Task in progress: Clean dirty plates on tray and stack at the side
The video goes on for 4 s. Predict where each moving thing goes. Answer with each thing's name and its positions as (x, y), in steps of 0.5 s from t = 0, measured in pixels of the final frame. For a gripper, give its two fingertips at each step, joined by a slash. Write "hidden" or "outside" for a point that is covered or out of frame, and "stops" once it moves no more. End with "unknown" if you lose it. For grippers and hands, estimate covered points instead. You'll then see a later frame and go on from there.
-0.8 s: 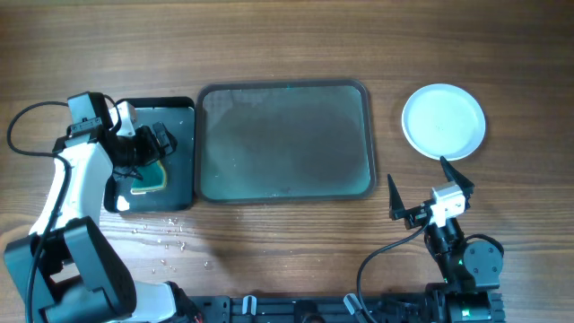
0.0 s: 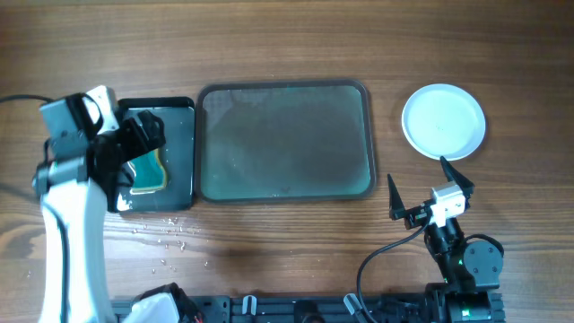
robot's left gripper: (121, 141)/(161, 124) (90, 137)/(147, 127) (144, 198)/(192, 195) (153, 220)/(200, 218) (119, 158)/(182, 170) (132, 155)/(191, 166) (141, 173)/(186, 167) stops

